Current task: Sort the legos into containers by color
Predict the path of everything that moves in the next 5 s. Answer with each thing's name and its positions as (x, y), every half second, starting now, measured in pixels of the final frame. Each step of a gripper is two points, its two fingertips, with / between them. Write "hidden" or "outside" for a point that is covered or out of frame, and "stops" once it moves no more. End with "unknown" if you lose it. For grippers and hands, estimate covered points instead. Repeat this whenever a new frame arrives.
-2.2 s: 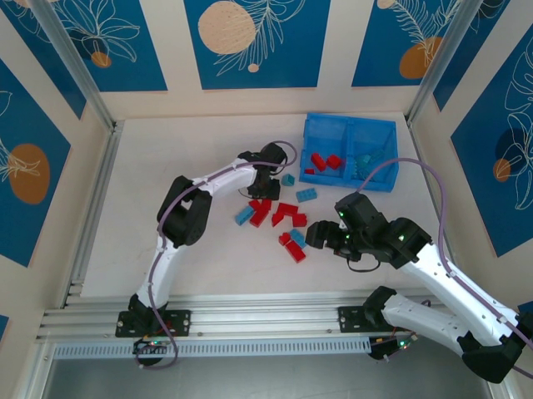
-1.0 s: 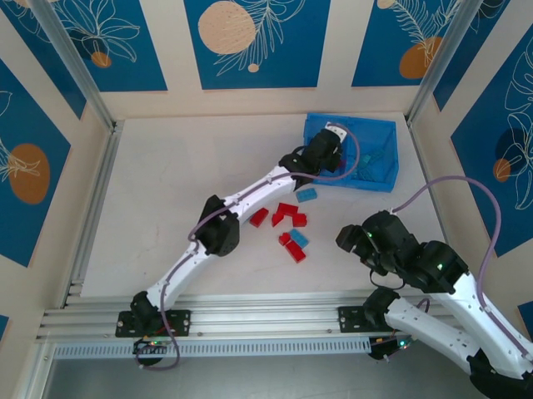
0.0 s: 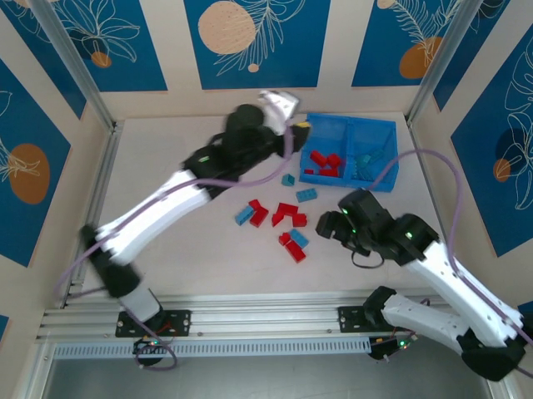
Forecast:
blue lego brick: (306, 195) hidden (306, 195) hidden (306, 196) hidden hidden hidden (375, 173) stops
robot's left gripper: (291, 117)/(306, 125) (234, 197)/(245, 220) (236, 227)/(240, 258) (236, 225)/(240, 261) (236, 225)/(240, 262) (237, 223)/(242, 261) (232, 216)/(240, 252) (225, 210)/(236, 245) (216, 189)/(239, 211) (222, 198)/(249, 204) (233, 207)/(253, 211)
robot's right gripper: (323, 226)/(349, 237) (290, 197)/(316, 206) (297, 190)/(316, 202) (296, 191)/(315, 203) (304, 194)/(313, 200) (315, 195)/(323, 199) (373, 158)/(381, 163) (368, 152)/(381, 159) (351, 164)/(369, 174) (293, 219)/(314, 220) (294, 224)/(315, 226)

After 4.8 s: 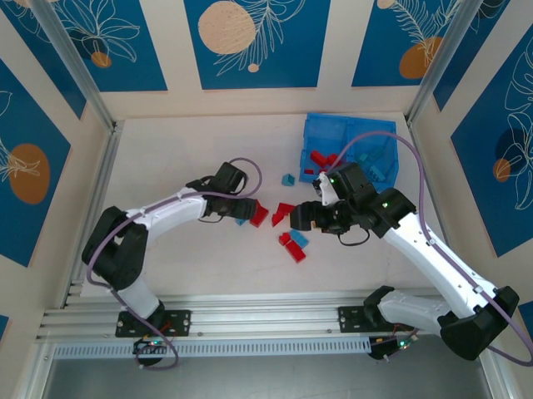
small red lego brick: (255, 205) hidden hidden hidden hidden hidden (320, 147) (318, 163) (316, 172) stops
red lego brick: (259, 217) (259, 217) (260, 219) (266, 226) stops
small red lego block: hidden hidden (299, 220) (299, 220) (299, 220) (299, 220) (299, 220) (299, 220) (299, 220) hidden (316, 190)
robot's left gripper: (229, 206)/(249, 210) (243, 200)/(262, 205) (244, 202)/(260, 206) (243, 204)/(253, 207) (244, 202)/(252, 205) (281, 172)/(287, 176) (325, 147)/(333, 151) (323, 145)/(336, 154) (262, 155)/(277, 179) (243, 215)/(247, 254) (245, 222)/(246, 260)
robot's right gripper: (292, 223)/(313, 224) (295, 227)/(317, 229) (298, 228)/(320, 231) (298, 228)/(319, 232) (298, 229)/(319, 233) (312, 219)/(335, 226) (334, 221)/(356, 232) (336, 222)/(358, 234) (309, 223)/(334, 228) (290, 226)/(313, 226) (299, 224)/(308, 224)

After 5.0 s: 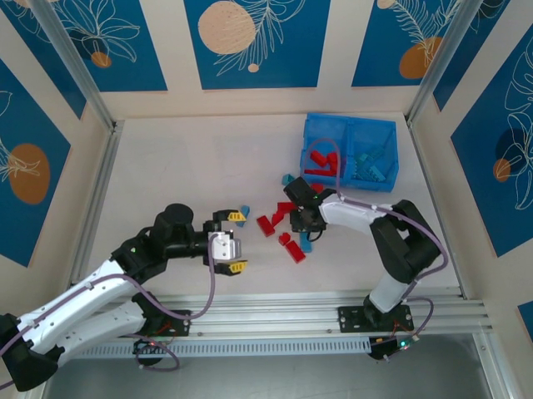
small red lego block: (316, 190) (311, 219) (311, 219) hidden hidden (316, 155) (319, 148) stops
robot's left gripper: (245, 222)/(246, 260) (246, 217)/(249, 254) (246, 217)/(249, 254) (246, 218)/(249, 256) (243, 215)/(247, 251) (244, 217)/(248, 253) (267, 173)/(284, 199) (285, 167)/(287, 193) (291, 166)/(290, 189) (289, 179)/(288, 187) (294, 172)/(295, 181)
robot's right gripper: (299, 225)/(308, 224) (305, 202)/(329, 204) (304, 222)/(325, 226) (309, 221)/(318, 223) (317, 155)/(326, 156) (316, 150)/(331, 153) (328, 172)/(349, 177) (345, 213)/(367, 219) (343, 212)/(365, 219) (344, 214)/(367, 222) (347, 213)/(370, 222)

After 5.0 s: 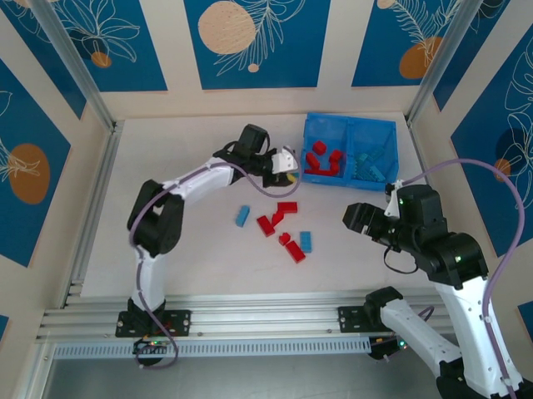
small teal lego block: (292, 173) (356, 156) hidden (361, 153) (361, 153) (361, 153) (361, 153) (361, 153) (361, 153) (361, 153) hidden
robot's left gripper: (295, 171)/(296, 180) (357, 149)/(359, 160) (366, 147)/(374, 162) (354, 145)/(368, 166) (286, 149)/(301, 186) (250, 228)/(245, 263) (248, 235)/(242, 269) (249, 221)/(250, 256) (238, 205)/(245, 240) (224, 192)/(240, 225) (232, 171)/(257, 185)
robot's right gripper: (348, 213)/(370, 222) (367, 216)/(389, 227) (371, 225)/(392, 237) (371, 227)/(392, 239) (338, 224)/(359, 235) (302, 234)/(322, 239) (303, 240)/(312, 241) (324, 195)/(333, 198) (363, 135)/(370, 139) (359, 138)/(371, 148) (344, 155)/(359, 167)

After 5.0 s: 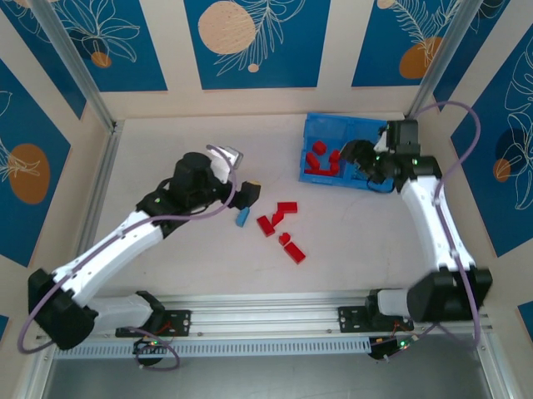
red lego brick: (287, 207) (287, 207) (287, 207) (290, 203) (302, 180) (328, 132) (329, 155) (322, 161) stops
red lego brick: (294, 253) (294, 253) (294, 253) (294, 253) (294, 253) (294, 253) (294, 253) (294, 253) (294, 253) hidden (303, 231)
robot's left gripper: (231, 170)/(257, 185) (266, 195)/(289, 208) (282, 199)/(292, 219) (286, 204)/(288, 210) (299, 181)/(303, 187) (326, 138)/(332, 142) (323, 146)/(335, 151) (315, 126)/(328, 137) (261, 191)/(266, 226) (246, 224)/(243, 263) (251, 222)/(248, 261)
robot's right gripper: (345, 154)/(360, 166) (301, 229)/(328, 238) (311, 233)/(337, 243) (315, 235)/(341, 246) (328, 231)/(353, 245) (335, 232)/(360, 248) (340, 235)/(364, 251) (332, 235)/(358, 247) (292, 250)/(320, 247) (292, 258)/(305, 254) (296, 245)/(305, 243)

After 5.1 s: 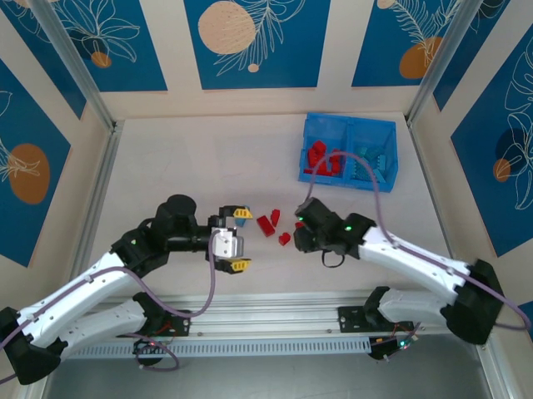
red lego brick: (266, 226) (266, 226) (266, 226) (266, 226) (266, 226) (266, 226) (261, 229) (257, 233) (254, 234) (251, 234) hidden
red lego brick: (303, 231) (350, 157) (340, 151) (330, 145) (324, 141) stops
robot's left gripper: (252, 219)/(250, 259) (255, 201)/(264, 239) (240, 194)/(261, 221) (229, 207)/(256, 218) (238, 228)/(260, 222) (253, 226)/(271, 219) (251, 230)/(265, 224) (247, 232)/(255, 229) (245, 234)/(264, 232) (247, 236)/(255, 235) (301, 183)/(309, 185)
robot's right gripper: (301, 238)/(309, 236) (340, 165)/(348, 167) (326, 129)/(335, 132) (325, 130)/(340, 134) (312, 179)/(330, 182) (318, 211)/(338, 214) (315, 217)/(335, 219) (305, 229)/(324, 229) (306, 229)/(325, 231) (306, 232)/(325, 233) (324, 220)/(344, 223)

